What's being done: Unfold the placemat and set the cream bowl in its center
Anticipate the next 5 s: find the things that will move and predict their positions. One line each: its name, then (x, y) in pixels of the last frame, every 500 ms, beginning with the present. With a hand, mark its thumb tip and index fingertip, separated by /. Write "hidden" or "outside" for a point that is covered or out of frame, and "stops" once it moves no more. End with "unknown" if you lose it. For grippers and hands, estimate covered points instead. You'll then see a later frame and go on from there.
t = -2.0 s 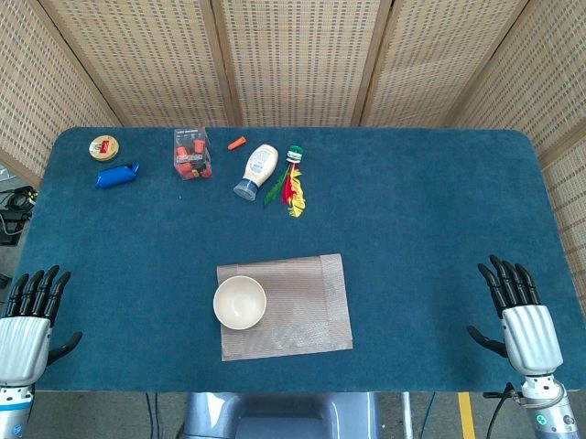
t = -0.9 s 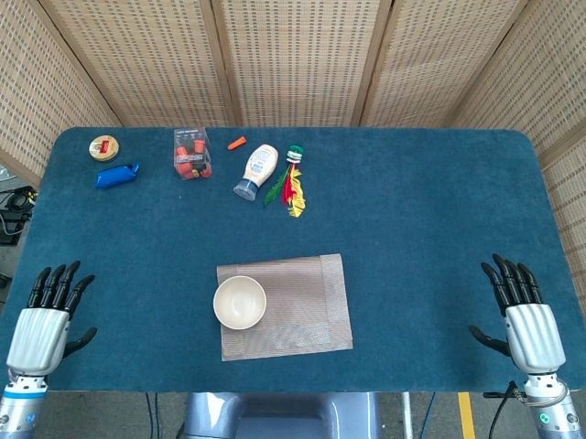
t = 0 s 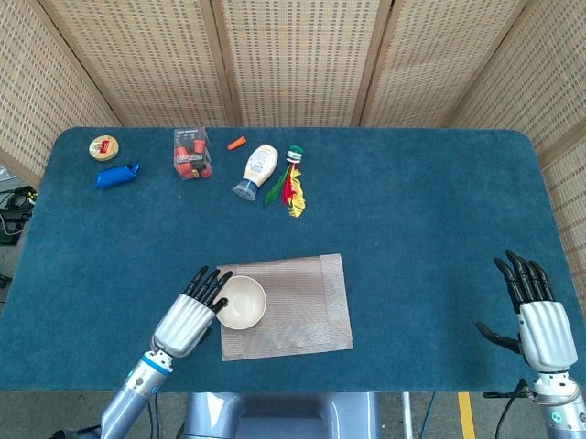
cream bowl: (240, 303) (240, 303) (243, 303) (233, 311) (195, 283) (146, 251) (123, 250) (126, 257) stops
left robot hand: (211, 329)/(227, 301) (224, 323)/(235, 304) (228, 320)/(237, 302) (216, 313)/(225, 294) (176, 287)/(183, 268) (127, 259)/(133, 240) (104, 261)/(109, 240) (106, 271)/(111, 246) (104, 271)/(112, 238) (127, 273)/(136, 241) (180, 316)/(191, 293)
right robot hand: (477, 324)/(495, 259) (480, 323)/(500, 258) (478, 322)/(499, 257) (478, 322)/(500, 258) (475, 325)/(492, 260) (471, 326)/(486, 261) (469, 327)/(482, 262) (469, 327)/(482, 262) (470, 327)/(483, 262) stops

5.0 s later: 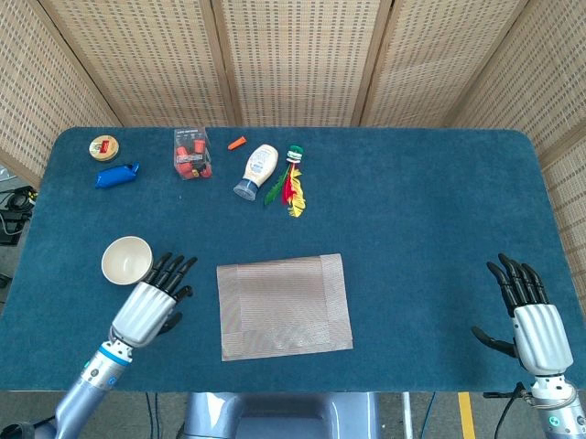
taupe woven placemat: (284, 306) (284, 306) (284, 306) (284, 306) (284, 306) (285, 305) (284, 305) (283, 305) (281, 299) (279, 282) (276, 267)
left robot hand: (180, 316)/(191, 293) (208, 341)/(220, 321) (222, 353)/(234, 335) (226, 353)/(238, 336) (229, 352)/(240, 337) (231, 351)/(240, 338) (229, 343)/(238, 331) (227, 314)/(234, 301) (217, 256)/(223, 239) (199, 216)/(205, 192) (184, 215)/(194, 163)

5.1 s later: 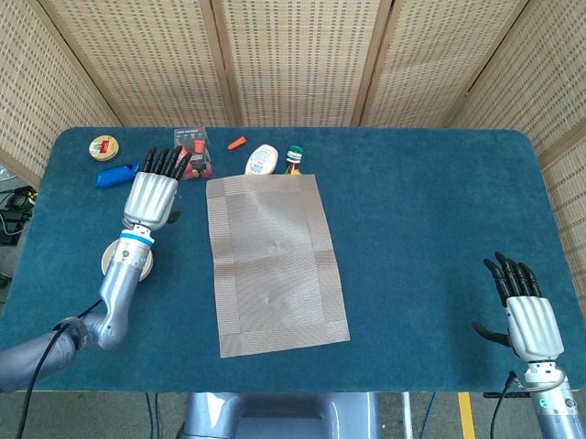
left robot hand: (179, 214)/(190, 155) (144, 254)/(148, 195) (107, 304)/(103, 245) (95, 322)/(86, 264) (92, 320)/(83, 261) (90, 317)/(80, 258) stops
right robot hand: (473, 324)/(484, 260) (467, 329)/(475, 265) (456, 336)/(458, 272) (424, 345)/(416, 284) (370, 349)/(354, 290) (352, 348)/(334, 292) (341, 348)/(325, 294) (335, 344)/(322, 294) (329, 336)/(318, 293) (331, 329)/(320, 292) (331, 325)/(321, 289)

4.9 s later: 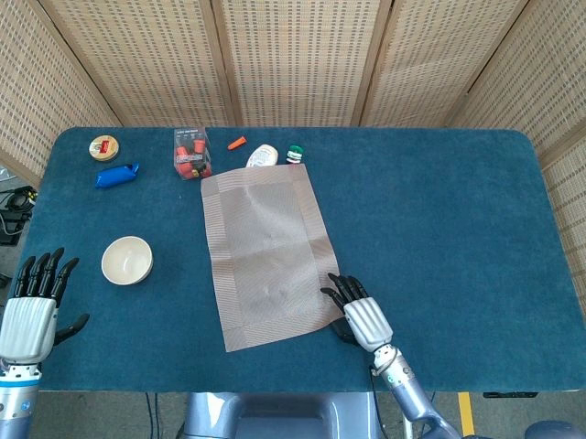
taupe woven placemat: (270, 255) (270, 255) (270, 254) (270, 254) (270, 254) (270, 254) (270, 255) (274, 259) (289, 271) (320, 278) (337, 272)
right robot hand: (331, 323)/(320, 290) (331, 324)/(323, 292) (329, 317)/(326, 300) (332, 313)/(328, 301) (332, 313)/(329, 305) (331, 312)/(329, 310) (332, 313)/(330, 312) (341, 313)/(337, 312) (372, 313)/(367, 313) (417, 299)/(412, 297) (433, 269)/(428, 267)

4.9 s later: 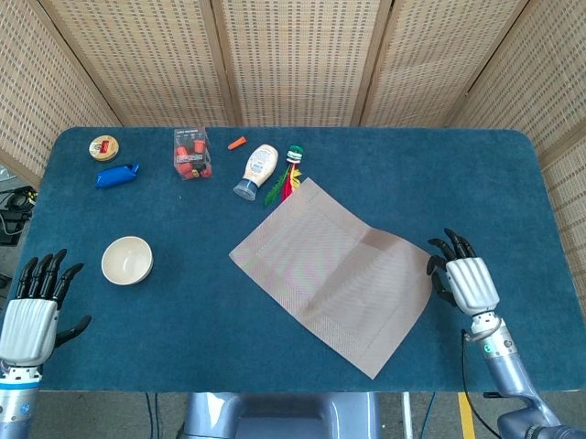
taupe woven placemat: (336, 273) (339, 266) (345, 265) stops
left robot hand: (90, 317)/(82, 264) (89, 316)/(82, 263) (90, 316)/(84, 263) (103, 306)/(102, 253) (143, 288)/(152, 236) (197, 271)/(215, 225) (233, 268)/(254, 231) (252, 270)/(268, 239) (264, 269)/(277, 244) (266, 266)/(277, 246) (265, 265)/(274, 248)
right robot hand: (433, 274)/(428, 273) (433, 248)/(428, 246) (455, 263)/(458, 221) (468, 292)/(480, 232) (471, 303)/(492, 243) (475, 304)/(501, 243) (476, 303)/(505, 241) stops

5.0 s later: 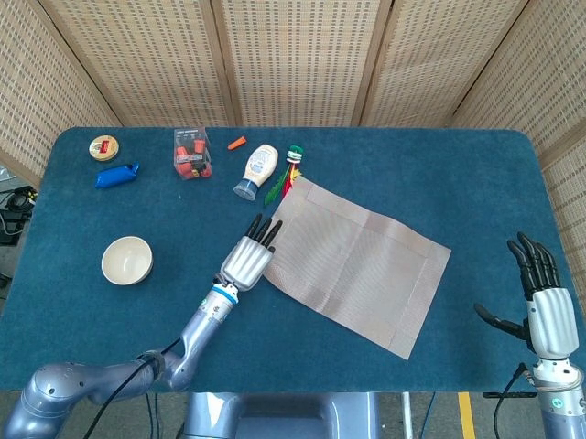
taupe woven placemat: (348, 265) (342, 268) (314, 282) (309, 291) (306, 298) stops
left robot hand: (265, 265)/(274, 248) (257, 276)/(267, 258) (233, 309)/(242, 292) (232, 333)/(242, 316) (233, 350)/(243, 335) (230, 352)/(245, 333) (218, 351)/(242, 322) (161, 323)/(182, 286) (108, 303)/(120, 269) (100, 293)/(106, 264) (110, 286)/(115, 265)
right robot hand: (475, 305)/(508, 241) (472, 307)/(503, 243) (470, 311)/(499, 247) (467, 316)/(496, 252) (464, 319)/(492, 255) (462, 321)/(490, 257) (460, 322)/(487, 258) (454, 326)/(475, 262) (447, 329)/(464, 266) (443, 331)/(458, 269) (442, 331)/(458, 269)

